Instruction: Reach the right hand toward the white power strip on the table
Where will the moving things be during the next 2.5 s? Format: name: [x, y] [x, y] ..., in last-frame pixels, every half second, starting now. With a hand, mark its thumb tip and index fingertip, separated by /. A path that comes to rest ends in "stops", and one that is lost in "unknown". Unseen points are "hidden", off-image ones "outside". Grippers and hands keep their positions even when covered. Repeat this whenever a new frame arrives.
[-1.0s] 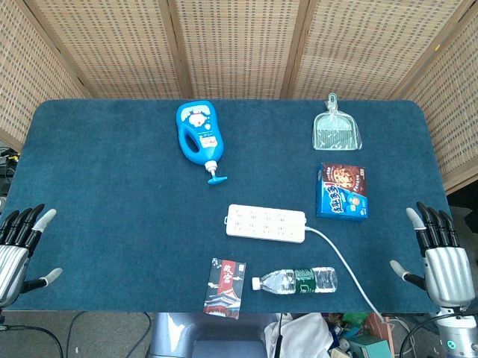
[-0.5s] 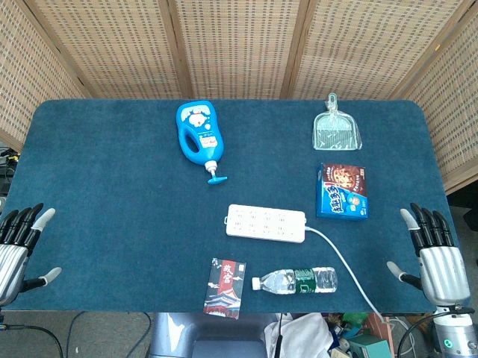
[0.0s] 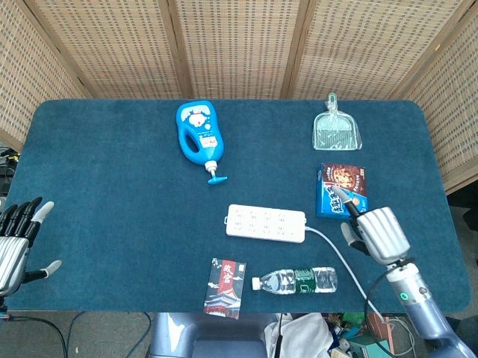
right hand: [344, 225]/[332, 187] [307, 228]/[292, 213] [305, 232]/[292, 219] [304, 234]/[292, 224] [303, 236]/[291, 226] [300, 223]/[287, 210]

